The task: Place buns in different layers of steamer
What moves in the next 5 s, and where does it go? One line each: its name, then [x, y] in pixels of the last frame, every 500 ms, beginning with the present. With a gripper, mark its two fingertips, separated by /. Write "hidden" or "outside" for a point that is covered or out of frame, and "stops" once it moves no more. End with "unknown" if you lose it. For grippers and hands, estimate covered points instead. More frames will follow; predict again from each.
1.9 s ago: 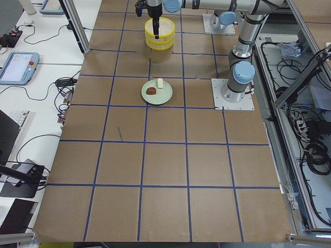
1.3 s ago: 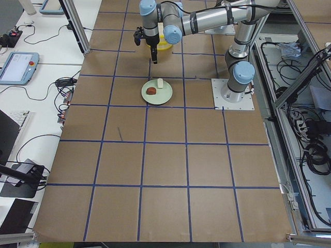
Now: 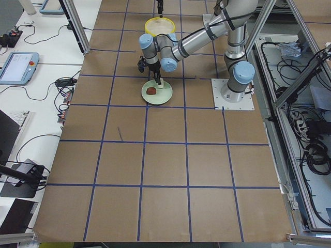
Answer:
yellow steamer layer: [160, 29] [160, 29] [160, 29] [160, 29] [160, 27] [159, 24] [159, 18] [159, 12] [159, 6] [159, 10] [159, 15]
left gripper: [159, 85]/[159, 80] [159, 84]/[159, 80] [159, 83]/[159, 80] [160, 83]/[160, 80] [160, 81]/[160, 78] [159, 77]/[159, 75] [159, 65]/[159, 62] [160, 50]/[160, 47] [161, 35]/[161, 32] [157, 47]/[157, 43] [152, 63]/[152, 59]

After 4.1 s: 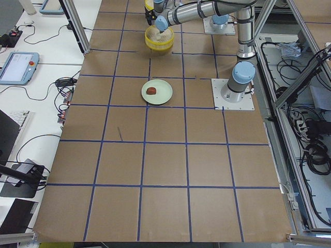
brown bun: [151, 91] [151, 91] [151, 91] [151, 91] [151, 91] [151, 91] [151, 90] [151, 90] [151, 87] [150, 79] [150, 72]
yellow steamer layer: [159, 5] [159, 10] [159, 16] [159, 22] [160, 26] [160, 27] stops
left gripper: [161, 33]/[161, 30] [156, 49]/[157, 46] [151, 65]/[152, 61] [147, 81]/[148, 77] [149, 91]/[149, 87] [150, 93]/[150, 88] [150, 92]/[151, 88] [150, 91]/[151, 88] [150, 88]/[150, 84] [149, 80]/[150, 77] [149, 72]/[149, 69]

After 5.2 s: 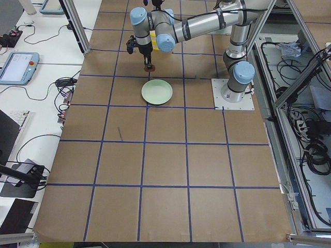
brown bun: [149, 68] [153, 59] [157, 50] [159, 39] [161, 27] [162, 25] [164, 28] stops
left gripper: [149, 69]/[149, 66] [153, 59]/[153, 56] [157, 50]/[157, 47] [159, 39]/[159, 36] [161, 28]/[161, 25] [161, 25]/[161, 22] [160, 27]/[160, 24] [158, 29]/[158, 26] [155, 35]/[155, 31] [152, 41]/[152, 38] [152, 42]/[152, 38]

